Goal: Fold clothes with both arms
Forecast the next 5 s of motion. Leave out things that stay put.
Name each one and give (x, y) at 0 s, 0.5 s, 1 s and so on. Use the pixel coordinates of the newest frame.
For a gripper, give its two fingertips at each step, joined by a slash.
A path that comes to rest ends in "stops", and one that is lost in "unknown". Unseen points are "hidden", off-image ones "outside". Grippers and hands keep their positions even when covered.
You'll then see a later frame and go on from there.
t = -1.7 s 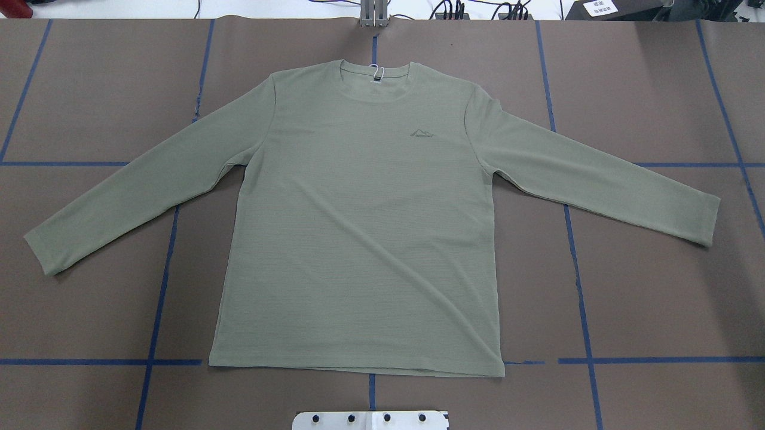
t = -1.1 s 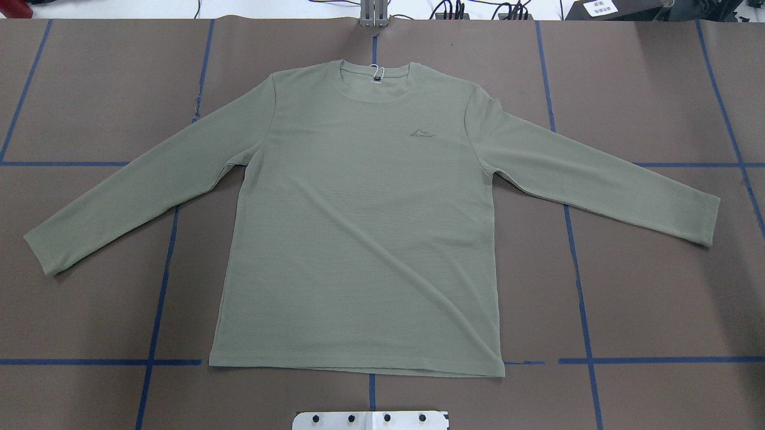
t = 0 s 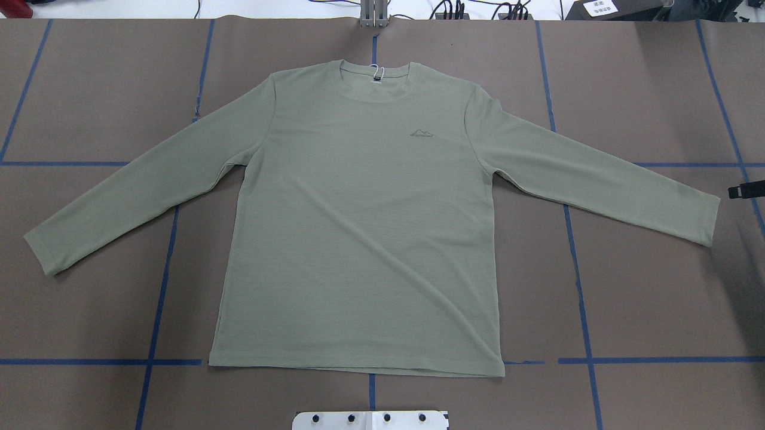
sage green long-sleeve shirt: (368, 215) (368, 215) (368, 215) (368, 215) (368, 215) (368, 215) (368, 215) (365, 214) (361, 213) (350, 215) (341, 216)
robot's right gripper: (731, 193)/(762, 190) (714, 205)/(740, 201) (706, 198)/(729, 195) (702, 201)/(724, 197) (701, 203)/(722, 200) (704, 203)/(715, 201) (697, 190)/(698, 190) (678, 162)/(679, 162) (632, 106)/(633, 106) (506, 66)/(508, 67) (360, 46)/(362, 47)

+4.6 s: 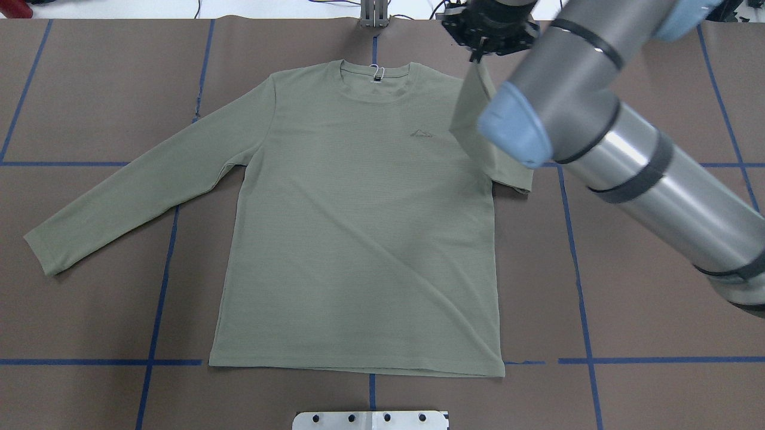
robot's left gripper: outside outside outside outside outside outside outside outside/(9, 223) (15, 246)/(53, 270) (26, 261)/(60, 285) (33, 264)/(59, 283)
robot's right gripper: (476, 60)/(477, 60) (341, 50)/(342, 51) (297, 84)/(299, 85) (271, 84)/(276, 86) (244, 68)/(284, 84) (284, 37)/(336, 49) (414, 38)/(467, 38) (567, 69)/(618, 63) (611, 93)/(663, 85) stops

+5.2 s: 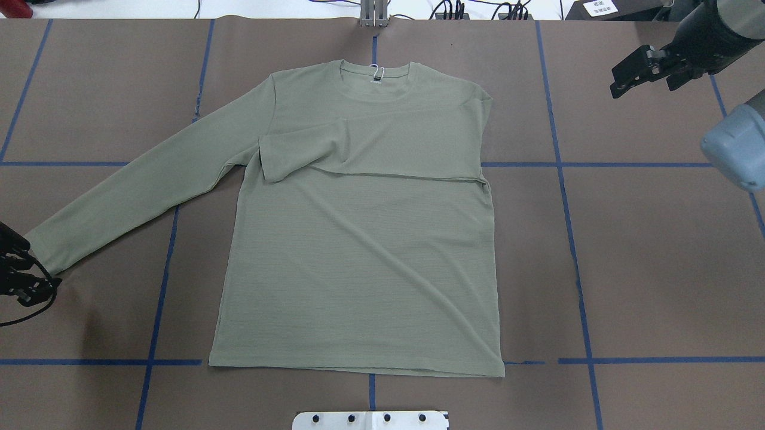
sage green long-sleeve shirt: (337, 220) (337, 220) (337, 220) (342, 219) (348, 218) (354, 218) (360, 220) (365, 222) stops
robot's left gripper: (34, 265)/(58, 283) (37, 267)/(58, 282) (46, 271)/(54, 277) (57, 265)/(58, 265) (87, 189)/(88, 189) (186, 113)/(187, 114) (324, 106)/(325, 106) (423, 122)/(424, 122) (455, 157)/(456, 157) (473, 162)/(486, 161) (412, 141)/(458, 148)
robot's right gripper: (614, 94)/(666, 86) (613, 93)/(666, 86) (613, 93)/(666, 86) (619, 100)/(670, 92) (669, 109)/(718, 95) (719, 122)/outside (733, 124)/outside (734, 123)/outside (736, 124)/outside (733, 122)/outside (683, 106)/(729, 85)

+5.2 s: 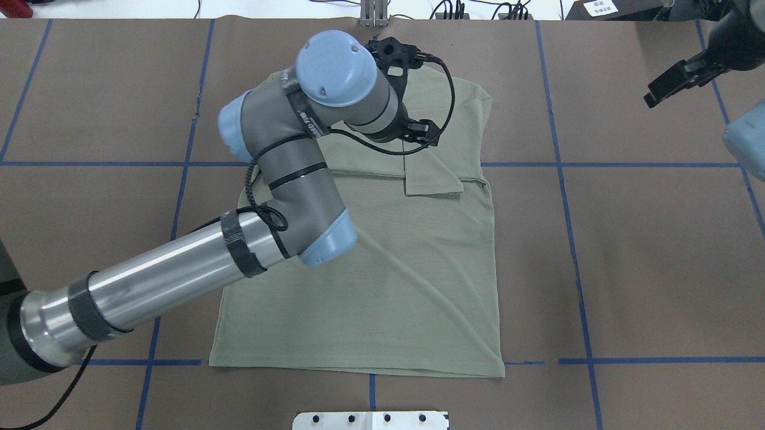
robot's left gripper: (379, 132)/(423, 142) (264, 98)/(304, 117) (203, 93)/(237, 119) (197, 99)/(231, 124) stops
robot's right gripper: (645, 103)/(691, 83) (512, 117)/(561, 103) (421, 142)/(463, 131) (394, 174)/(427, 165) (395, 187)/(423, 178) (400, 188)/(422, 180) (402, 189)/(420, 182) (412, 185)/(413, 185) (430, 157)/(431, 157) (474, 125)/(474, 125) (461, 128)/(474, 120)

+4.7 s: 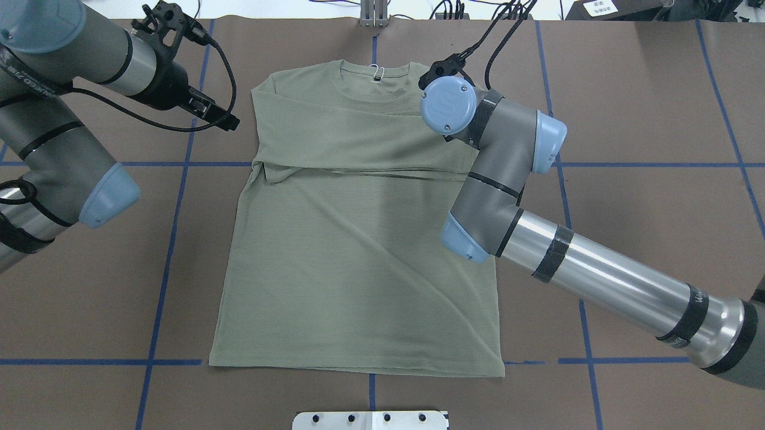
robot's left gripper: (201, 101)/(236, 125) (201, 108)/(237, 129) (212, 177)/(255, 188) (248, 268)/(288, 263) (225, 326)/(261, 318) (206, 344)/(238, 338) (206, 350)/(237, 344) (209, 351)/(236, 346) stops
robot's right gripper: (477, 123)/(478, 122) (439, 135)/(465, 123) (445, 177)/(491, 172) (484, 253)/(529, 263) (496, 300)/(538, 314) (498, 307)/(541, 322) (498, 308)/(541, 323) (497, 309)/(541, 323) stops

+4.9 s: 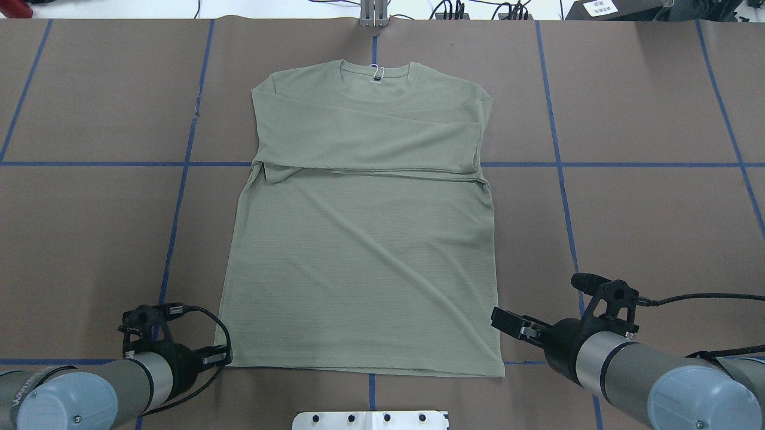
sage green long-sleeve shirt: (366, 223) (366, 223) (367, 223) (370, 222) (371, 222) (371, 222) (371, 222) (370, 223) (367, 252) (364, 277) (361, 240)
robot's left gripper: (213, 351)/(232, 347) (223, 350)/(224, 350) (229, 348)/(230, 348) (237, 351)/(238, 351) (239, 352)/(239, 352) (239, 352)/(240, 352) (239, 352)/(240, 352) (239, 352)/(240, 352) (234, 355)/(235, 354) (187, 389)/(188, 388) (205, 311)/(206, 311)
robot's right gripper: (494, 313)/(538, 327) (493, 316)/(537, 330) (487, 329)/(522, 347) (475, 351)/(509, 369) (477, 353)/(509, 370) (479, 354)/(510, 370) (483, 362)/(503, 371) (489, 366)/(500, 371) (500, 367)/(502, 367) (541, 381)/(543, 382) (517, 307)/(519, 308)

